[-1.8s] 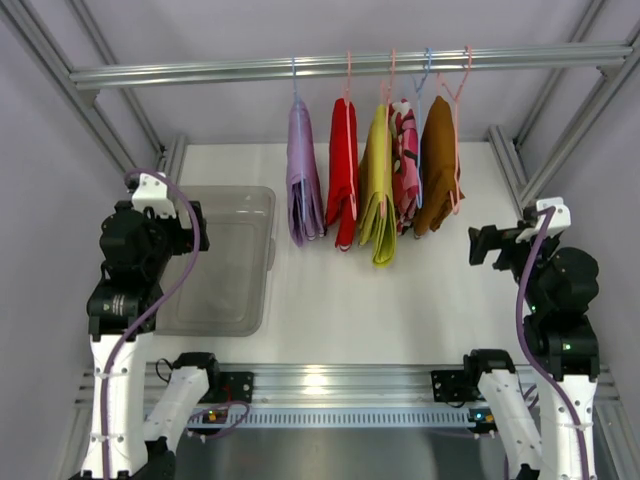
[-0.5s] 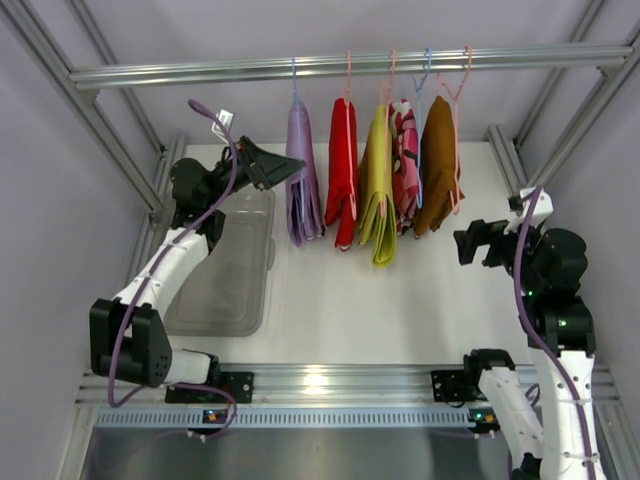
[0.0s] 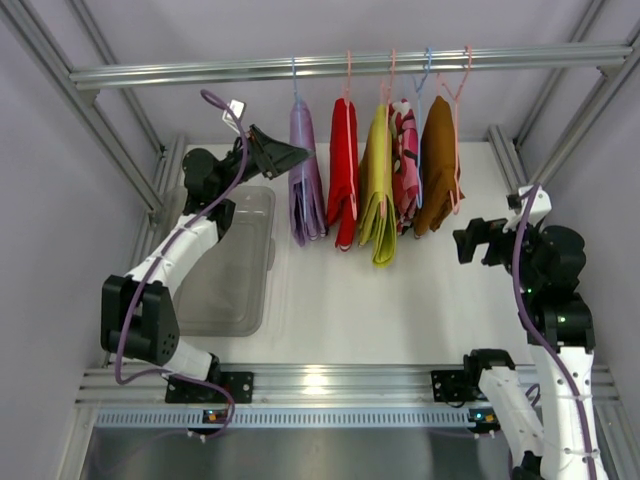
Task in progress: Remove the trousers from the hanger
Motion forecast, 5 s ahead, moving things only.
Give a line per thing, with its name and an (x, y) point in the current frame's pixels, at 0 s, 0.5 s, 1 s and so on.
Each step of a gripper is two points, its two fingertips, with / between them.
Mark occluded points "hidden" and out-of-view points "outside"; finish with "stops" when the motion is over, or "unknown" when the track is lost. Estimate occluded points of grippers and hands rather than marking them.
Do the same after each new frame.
purple trousers: (306, 177) (304, 161) (305, 155) (295, 186) (291, 200) (293, 199) (295, 198) (305, 208) (305, 215) (303, 218) (298, 218)
blue wire hanger: (301, 145) (301, 138) (294, 130) (289, 173) (286, 191) (285, 190) (283, 188) (297, 185) (300, 182) (294, 182) (289, 181)
robot's left gripper: (312, 152)/(313, 151) (314, 150)/(314, 150) (308, 142)/(308, 142) (297, 202)/(297, 202) (295, 213)/(295, 213) (293, 210)/(293, 210) (283, 202)/(290, 208) (235, 205)/(261, 224) (255, 249)/(278, 276) (261, 242)/(280, 273) (246, 239)/(270, 267)
robot's right gripper: (456, 230)/(496, 223) (450, 226)/(488, 219) (440, 213)/(473, 203) (407, 190)/(424, 178) (310, 186)/(320, 176) (265, 186)/(273, 181) (258, 182)/(258, 182) (277, 177)/(277, 177) (276, 171)/(276, 171) (270, 172)/(270, 172) (264, 173)/(264, 173)

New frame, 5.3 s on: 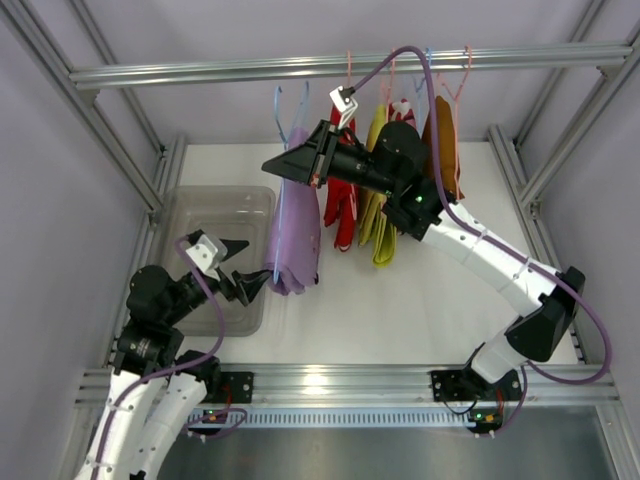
purple trousers: (295, 218) (297, 218) (292, 214) (288, 222) (265, 220) (212, 170) (141, 213) (178, 253) (226, 269) stops
blue wire hanger: (287, 180) (285, 177) (286, 173) (280, 187) (291, 205) (293, 211) (302, 209) (304, 209) (305, 197) (311, 175) (262, 173)
robot's left gripper: (250, 242)/(273, 267) (257, 238)/(279, 264) (250, 225)/(270, 240) (262, 220)/(262, 220) (237, 189)/(237, 189) (153, 128)/(153, 128) (101, 157)/(101, 157) (161, 214)/(161, 214) (193, 221)/(223, 225) (199, 190)/(239, 209) (231, 216)/(259, 241)
robot's right gripper: (263, 165)/(264, 165) (261, 161)/(262, 161) (260, 160)/(261, 160) (263, 170)/(263, 170) (277, 206)/(278, 206) (287, 222)/(288, 222) (295, 223)/(295, 222) (295, 223)/(296, 223) (296, 211)/(296, 211) (304, 193)/(304, 193) (249, 180)/(249, 180)

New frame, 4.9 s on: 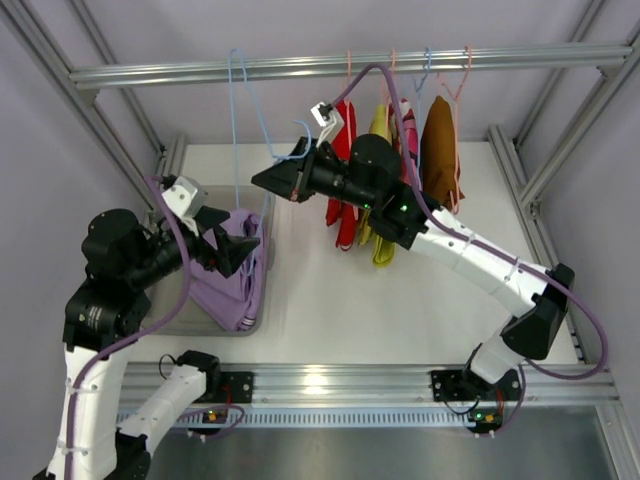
blue wire hanger: (258, 165) (287, 230) (274, 232) (254, 225) (214, 203) (177, 169) (141, 143) (115, 135) (117, 138) stops
robot's left gripper: (231, 214)/(259, 238) (229, 243)/(256, 272) (236, 246)/(260, 271) (249, 245)/(252, 247) (211, 235)/(211, 235) (184, 190)/(184, 190) (128, 161)/(128, 161) (123, 161)/(123, 161) (121, 167)/(126, 167) (98, 170)/(142, 171) (158, 182)/(196, 201)
robot's right gripper: (253, 180)/(254, 179) (265, 231)/(265, 231) (248, 223)/(248, 223) (236, 214)/(236, 214) (236, 211)/(263, 219) (272, 195)/(295, 191) (288, 200)/(308, 196) (292, 203)/(311, 198) (295, 202)/(314, 196) (315, 190)/(335, 180) (367, 184)/(392, 171)

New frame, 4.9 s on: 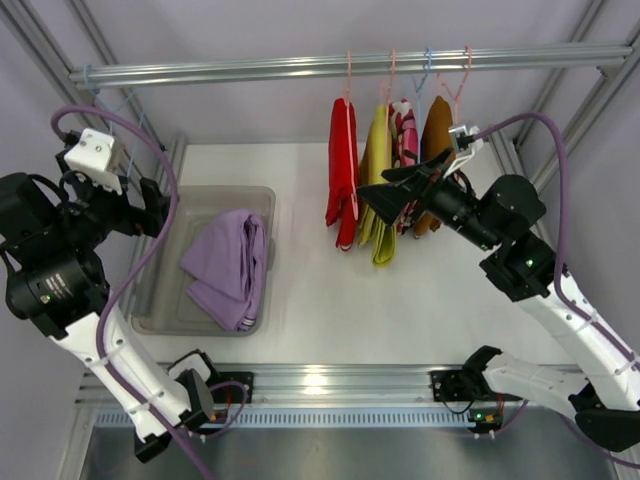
red trousers: (342, 176) (342, 176) (342, 176) (344, 178) (341, 183) (321, 189) (319, 231) (313, 231) (319, 230) (331, 223) (331, 211)
pink wire hanger: (350, 139) (350, 139) (350, 139) (352, 139) (345, 137) (320, 149) (316, 188) (310, 195) (312, 199) (324, 192) (326, 183)
robot's left gripper: (128, 177)/(175, 193) (280, 200)/(296, 208) (347, 173)/(360, 172) (368, 156)/(370, 155) (361, 155)/(361, 155) (334, 170)/(334, 170) (325, 209)/(325, 209) (321, 215)/(321, 215) (284, 189)/(311, 209) (267, 231)/(290, 269) (278, 225)/(299, 264)
robot's right gripper: (358, 187)/(382, 171) (385, 174)/(412, 168) (394, 174)/(421, 169) (395, 180)/(421, 175) (392, 184)/(416, 177) (378, 182)/(396, 173) (319, 181)/(329, 178) (291, 176)/(298, 176) (291, 183)/(291, 183) (305, 175)/(305, 175) (306, 165)/(306, 165)

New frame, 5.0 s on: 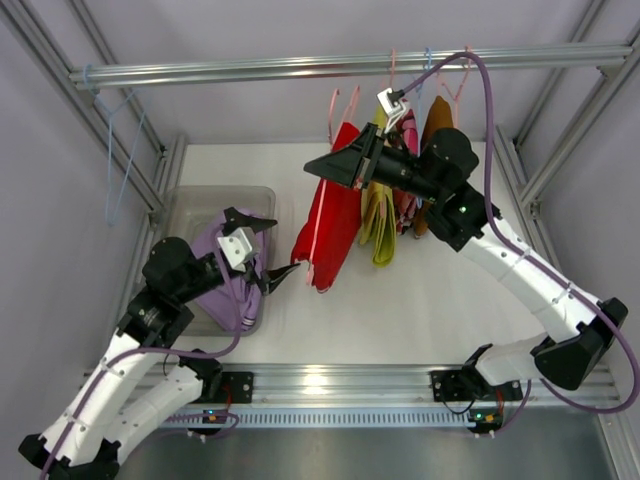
red trousers: (331, 210) (333, 205) (335, 198) (311, 224) (270, 176) (157, 177) (132, 245) (131, 303) (190, 295) (201, 281) (204, 276)
pink wire hanger: (326, 182) (324, 176) (325, 172) (326, 196) (322, 203) (324, 199) (325, 200) (325, 201) (326, 200) (328, 198) (324, 195)
robot's left gripper: (279, 223)/(300, 262) (295, 210)/(315, 245) (313, 218)/(314, 219) (285, 191)/(286, 192) (235, 136)/(237, 137) (122, 137)/(124, 137) (57, 234)/(59, 234) (111, 259)/(113, 259) (196, 237)/(197, 237) (199, 214)/(205, 216) (188, 173)/(226, 190)
robot's right gripper: (305, 164)/(306, 164) (300, 161)/(301, 161) (301, 159)/(301, 159) (310, 190)/(310, 190) (311, 205)/(311, 205) (315, 207)/(315, 207) (316, 209)/(316, 209) (316, 210)/(316, 210) (317, 209)/(317, 209) (319, 207)/(320, 207) (318, 201)/(318, 201)

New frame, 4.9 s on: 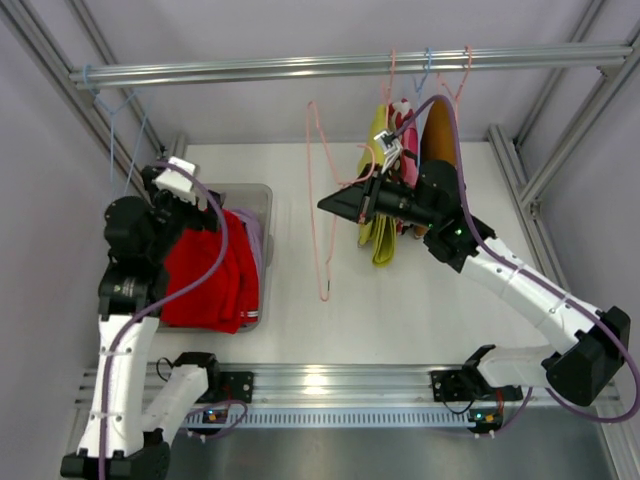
pink wire hanger: (328, 195) (297, 196) (287, 208) (284, 205) (281, 207) (234, 192) (192, 152) (150, 138) (146, 138) stops
robot's left gripper: (187, 180)/(224, 194) (228, 211)/(253, 232) (267, 227)/(285, 252) (259, 223)/(272, 235) (266, 229)/(266, 229) (222, 223)/(222, 223) (182, 193)/(182, 193) (141, 166)/(141, 166) (142, 170)/(142, 170) (127, 171)/(168, 171) (118, 156)/(169, 165)
robot's right gripper: (319, 202)/(319, 202) (287, 187)/(288, 188) (275, 198)/(275, 198) (273, 195)/(274, 195) (265, 194)/(275, 201) (270, 198)/(295, 209) (290, 196)/(313, 190) (301, 201)/(323, 191) (307, 201)/(329, 192) (307, 201)/(329, 192) (318, 194)/(343, 182)

